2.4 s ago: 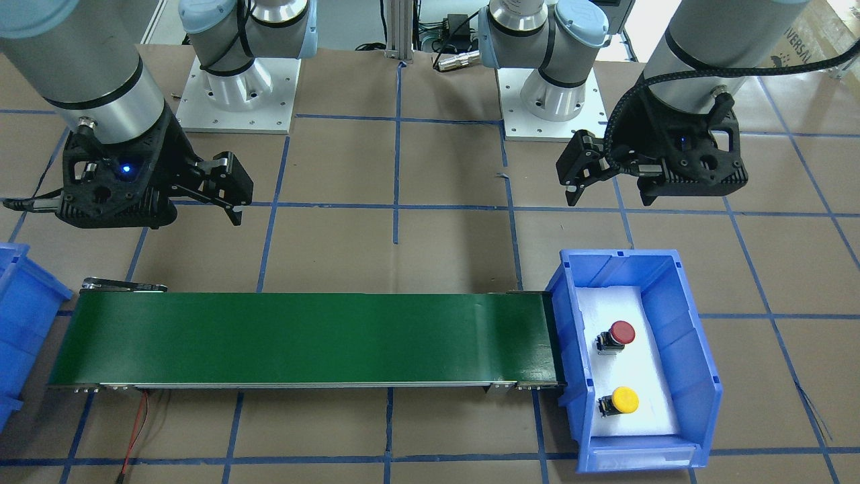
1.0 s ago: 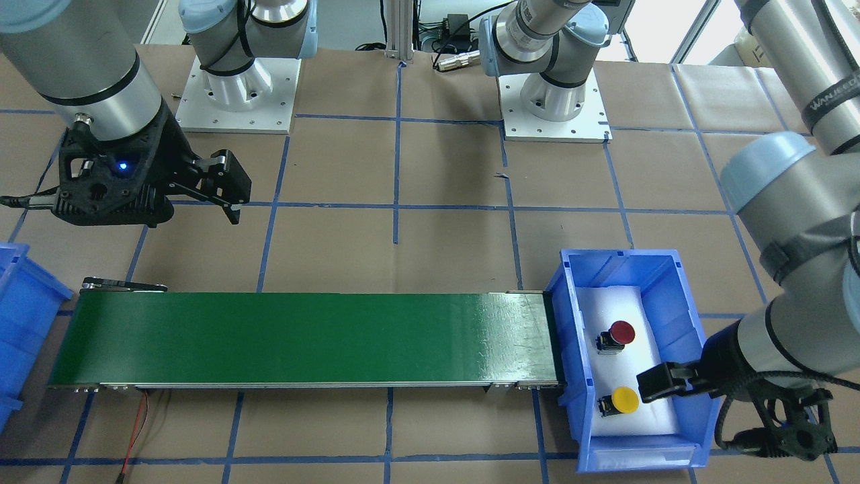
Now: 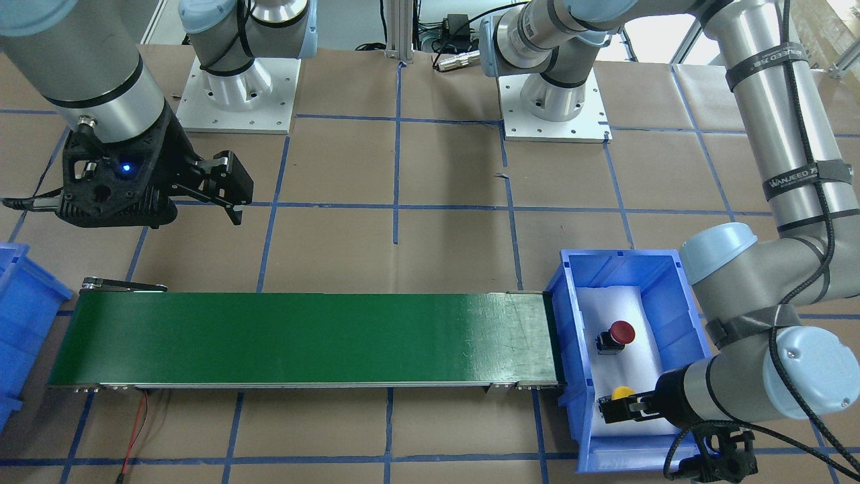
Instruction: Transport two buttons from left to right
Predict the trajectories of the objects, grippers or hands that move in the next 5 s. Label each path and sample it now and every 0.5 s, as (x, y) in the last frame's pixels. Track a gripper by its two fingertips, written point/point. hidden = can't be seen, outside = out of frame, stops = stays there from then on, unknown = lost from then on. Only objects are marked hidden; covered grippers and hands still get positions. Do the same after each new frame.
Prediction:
yellow push button: (619, 402) (619, 402) (619, 402) (619, 402) (592, 381) (561, 357) (540, 342) hidden hidden hidden hidden
robot's left gripper: (659, 408)/(608, 416) (649, 398)/(605, 407) (632, 398)/(606, 403) (638, 402)/(618, 406) (659, 390)/(637, 395) (595, 347)/(570, 349) (531, 336)/(509, 337) (512, 336)/(491, 337) (506, 346)/(474, 348) (555, 343)/(495, 351) (629, 352)/(573, 362)

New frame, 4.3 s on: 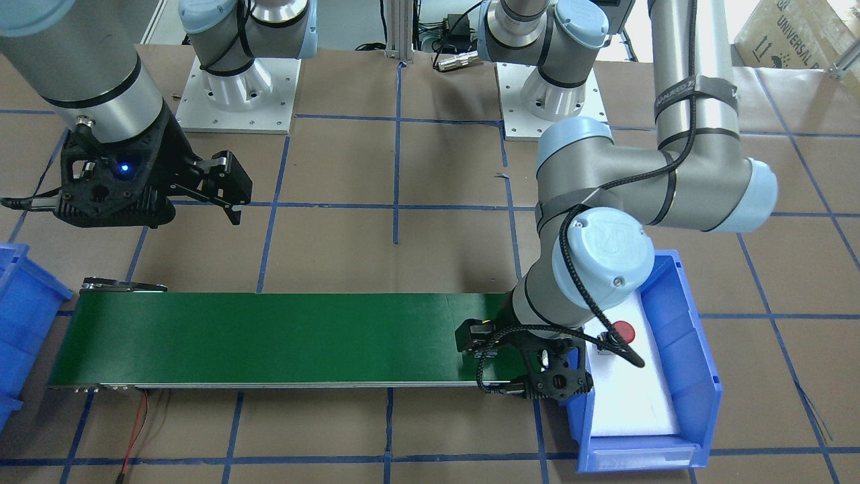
yellow push button: hidden hidden hidden (461, 339) (452, 339) (444, 339) (437, 339) (431, 339) (424, 339) (417, 339) (408, 339)
red push button: (615, 337) (615, 337) (615, 337) (615, 337) (615, 337) (615, 337) (614, 338) (609, 339) (603, 340) (561, 339) (508, 337)
robot's left gripper: (529, 344)/(474, 349) (598, 349)/(539, 361) (647, 354)/(592, 361) (663, 358)/(612, 361) (652, 336)/(606, 340) (638, 329)/(598, 336) (619, 334)/(601, 338) (644, 337)/(625, 341) (609, 330)/(585, 332) (525, 325)/(502, 327) (492, 329)/(471, 335)

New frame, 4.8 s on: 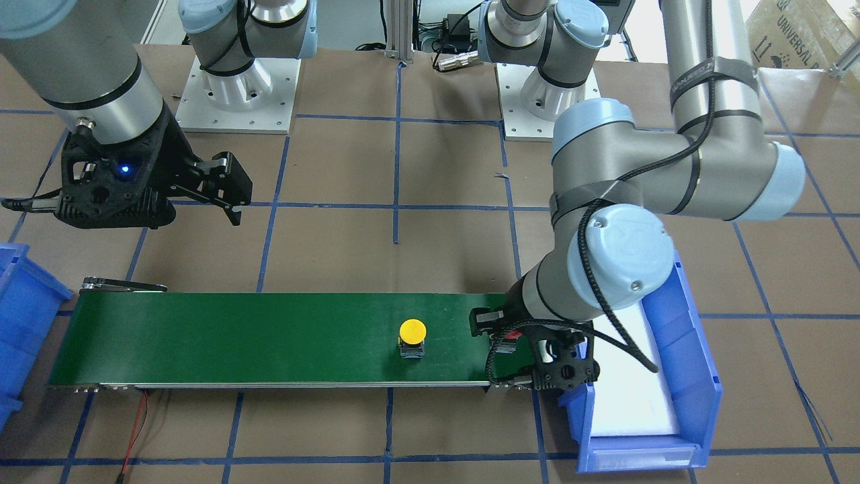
yellow push button: (411, 339) (402, 339) (392, 339) (384, 339) (376, 339) (367, 339) (359, 339) (350, 339) (343, 339) (335, 339) (328, 339)
red push button: (508, 337) hidden hidden hidden hidden (460, 329) (454, 329) (446, 329) (439, 329) (432, 329) (425, 329)
robot's left gripper: (496, 332)/(474, 337) (491, 324)/(471, 330) (494, 324)/(470, 331) (528, 324)/(476, 341) (585, 296)/(527, 309) (614, 223)/(550, 229) (610, 194)/(545, 196) (609, 185)/(545, 186) (614, 181)/(549, 183) (630, 178)/(562, 182) (629, 169)/(562, 174)
robot's right gripper: (235, 219)/(161, 222) (236, 219)/(161, 223) (235, 219)/(161, 223) (236, 219)/(162, 222) (236, 219)/(162, 223) (236, 219)/(162, 223) (235, 217)/(160, 222) (235, 207)/(160, 214) (196, 225)/(117, 227) (172, 256)/(93, 265) (117, 268)/(44, 302)

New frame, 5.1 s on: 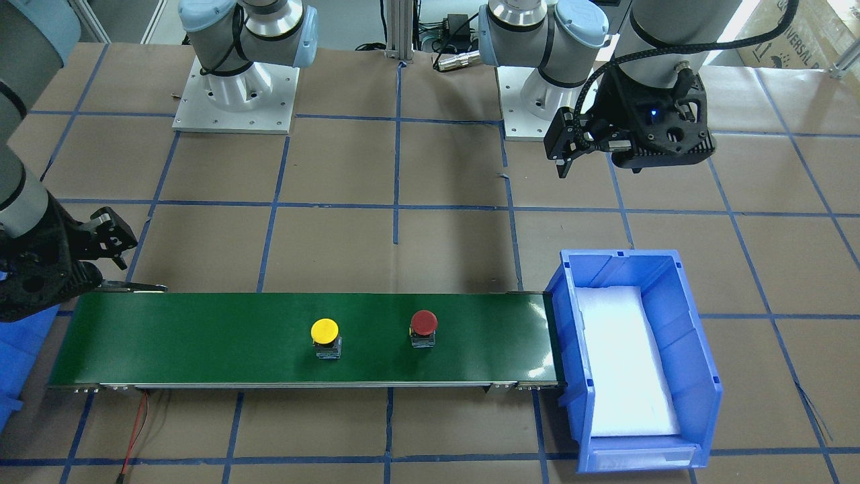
yellow push button: (327, 339) (317, 339) (308, 339) (298, 339) (290, 339) (282, 339) (273, 339) (265, 339) (256, 339) (248, 339) (241, 339)
red push button: (423, 329) (414, 329) (405, 329) (396, 329) (388, 329) (380, 329) (371, 329) (363, 329) (354, 329) (347, 329) (341, 329)
robot's right gripper: (113, 273)/(42, 313) (96, 306)/(52, 365) (107, 310)/(88, 368) (121, 301)/(104, 358) (159, 309)/(146, 365) (151, 317)/(135, 372) (142, 308)/(123, 362) (152, 309)/(134, 362) (154, 310)/(142, 362) stops

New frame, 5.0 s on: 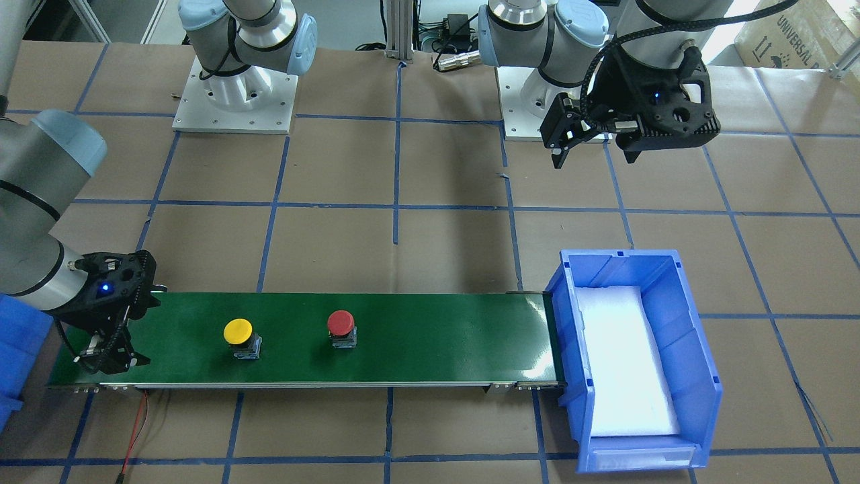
yellow push button: (242, 339) (232, 339) (223, 339) (213, 339) (203, 339) (194, 339) (185, 339) (176, 339) (167, 339) (158, 339) (149, 339)
red push button: (341, 329) (332, 329) (324, 329) (314, 329) (303, 329) (294, 329) (285, 329) (277, 329) (269, 329) (260, 329) (250, 329)
robot's right gripper: (157, 307)/(146, 360) (156, 307)/(145, 360) (150, 306)/(138, 359) (140, 305)/(124, 358) (143, 306)/(127, 359) stops

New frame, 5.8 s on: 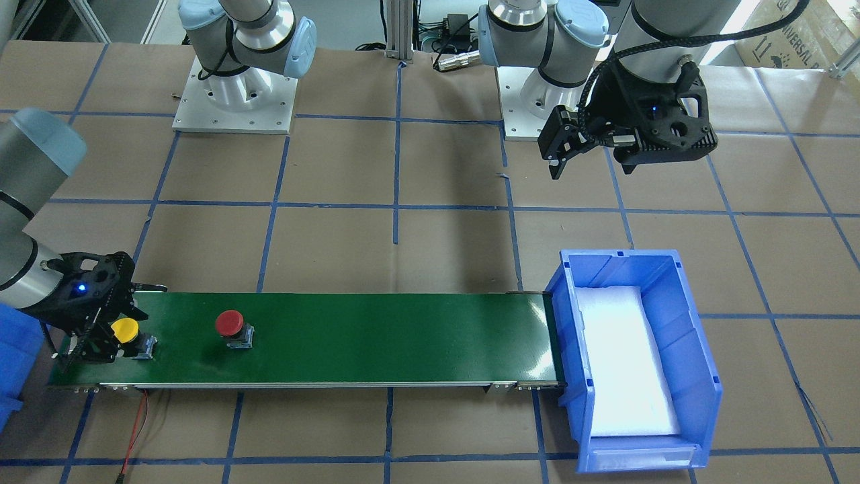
yellow push button: (133, 339) (105, 343) (77, 347) hidden hidden hidden hidden hidden hidden hidden hidden
red push button: (234, 329) (225, 329) (216, 329) (207, 329) (198, 329) (189, 329) (180, 329) (171, 329) (162, 329) (154, 329) (145, 328)
robot's right gripper: (144, 313)/(130, 358) (130, 327)/(124, 347) (87, 341)/(78, 363) outside outside outside outside outside outside (10, 310)/outside (75, 308)/(57, 366)

